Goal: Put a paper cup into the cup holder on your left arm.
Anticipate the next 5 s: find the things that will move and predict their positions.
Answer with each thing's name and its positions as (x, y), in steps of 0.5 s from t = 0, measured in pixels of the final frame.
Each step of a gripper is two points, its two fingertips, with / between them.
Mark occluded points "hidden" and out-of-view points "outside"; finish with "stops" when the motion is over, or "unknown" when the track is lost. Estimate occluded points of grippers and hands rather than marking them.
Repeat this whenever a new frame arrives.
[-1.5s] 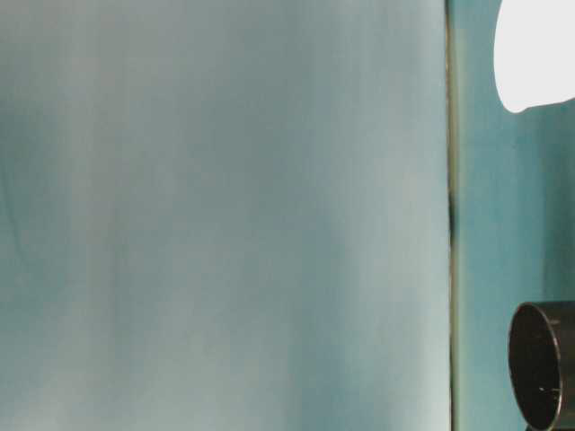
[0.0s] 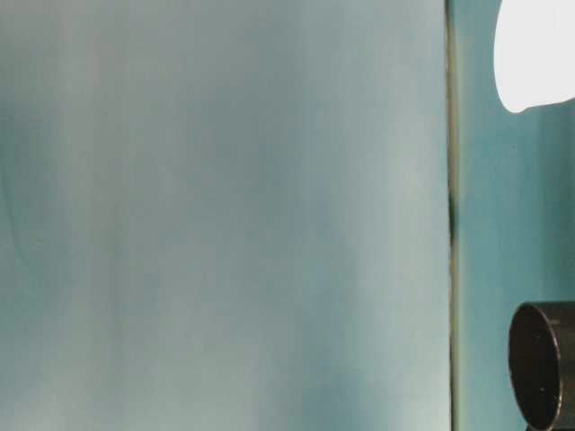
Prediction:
black mug-shaped cup holder: (548, 366) (548, 366) (548, 366) (548, 366) (548, 365) (546, 360) (529, 334) (525, 280) (534, 231) (544, 193) (544, 190)
left gripper: outside outside outside outside outside outside (518, 405)/(506, 398) (512, 351)/(500, 343) (532, 303)/(520, 296) (553, 267)/(540, 259) (553, 263)/(540, 256)

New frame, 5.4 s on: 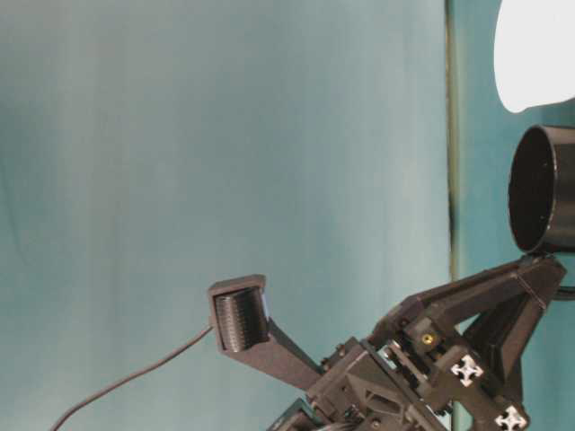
white paper cup: (539, 50) (539, 50) (539, 50) (539, 50) (539, 50) (539, 50) (539, 50) (539, 50) (541, 42) (533, 22) (486, 25)
left gripper: (562, 264)/(548, 258) (569, 265)/(549, 264) (573, 271)/(547, 271) (573, 285)/(543, 279) (572, 342)/(527, 327) (573, 379)/(543, 359) (573, 390)/(548, 367) stops
right gripper: outside outside outside outside outside (478, 61)/(470, 72) (487, 59)/(479, 69) (538, 32)/(533, 40) (548, 16)/(544, 23) (529, 5)/(525, 10) (435, 7)/(432, 12)

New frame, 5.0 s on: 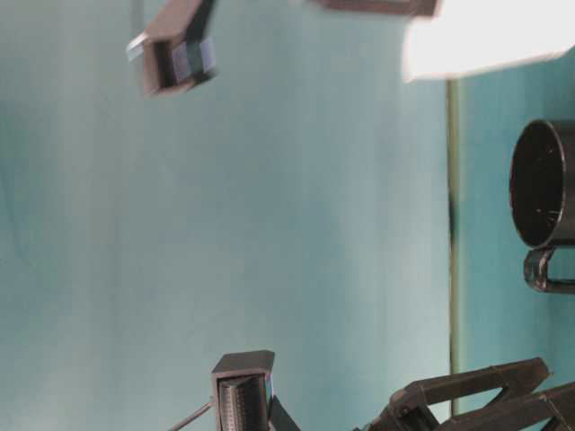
black mug-shaped cup holder: (548, 189) (548, 189) (548, 189) (548, 189) (549, 184) (552, 176) (555, 170) (556, 165) stops
white paper cup: (487, 23) (436, 121) (443, 182) (476, 177) (503, 169) (518, 164) (526, 161) (527, 156) stops
left gripper: (573, 387)/(546, 365) (573, 385)/(549, 368) (573, 388)/(552, 372) (573, 384)/(553, 369) (573, 381)/(554, 366) (573, 376)/(553, 363) (573, 373)/(552, 362) (573, 377)/(555, 365) stops
right gripper: (436, 6)/(432, 11) (387, 105)/(384, 109) (399, 171)/(397, 174) (441, 168)/(439, 170) (477, 162)/(474, 164) (497, 159)/(494, 160) (508, 156)/(506, 158) (513, 155)/(507, 153) (500, 160)/(490, 153) (441, 167)/(431, 150) (398, 137)/(387, 128)

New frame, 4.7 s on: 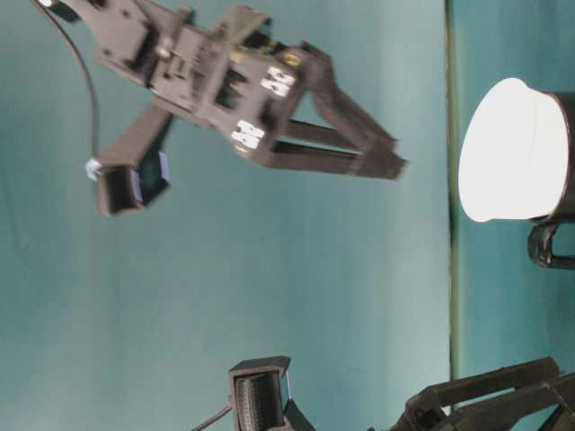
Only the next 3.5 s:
left gripper: (573, 380)/(556, 365) (573, 382)/(558, 368) (573, 385)/(560, 370) (573, 390)/(562, 373) (573, 395)/(564, 376) (573, 399)/(567, 379) (573, 390)/(560, 372) (573, 371)/(546, 359)
right gripper: (403, 169)/(394, 147) (394, 111)/(380, 112) (385, 54)/(366, 77) (390, 46)/(371, 70) (413, 27)/(399, 44) (435, 9)/(427, 19) (444, 2)/(437, 11) (444, 4)/(435, 16)

